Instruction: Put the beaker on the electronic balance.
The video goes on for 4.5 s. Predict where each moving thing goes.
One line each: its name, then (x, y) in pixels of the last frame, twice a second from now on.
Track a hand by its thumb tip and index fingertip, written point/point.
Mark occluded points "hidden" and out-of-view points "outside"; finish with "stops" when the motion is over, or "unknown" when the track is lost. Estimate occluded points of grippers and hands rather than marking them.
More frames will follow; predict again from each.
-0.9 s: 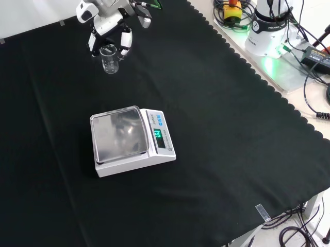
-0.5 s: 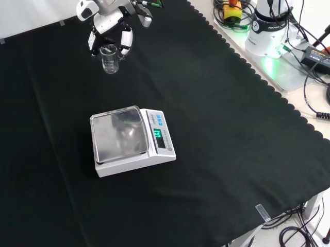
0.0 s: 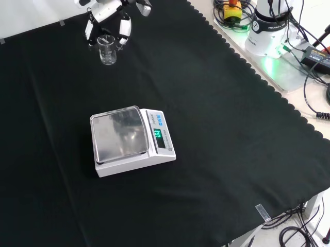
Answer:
clear glass beaker: (107, 49) (104, 53) (105, 66) (106, 80) (107, 93) (113, 105) (118, 117) (120, 121) (121, 124) (122, 127)
five-fingered robot hand: (117, 48)/(96, 50) (114, 51)/(93, 54) (116, 65)/(94, 67) (118, 78)/(95, 81) (119, 91)/(96, 95) (123, 103)/(102, 108) (128, 114)/(107, 122) (133, 116)/(106, 126) (140, 116)/(104, 126) (146, 116)/(102, 127)

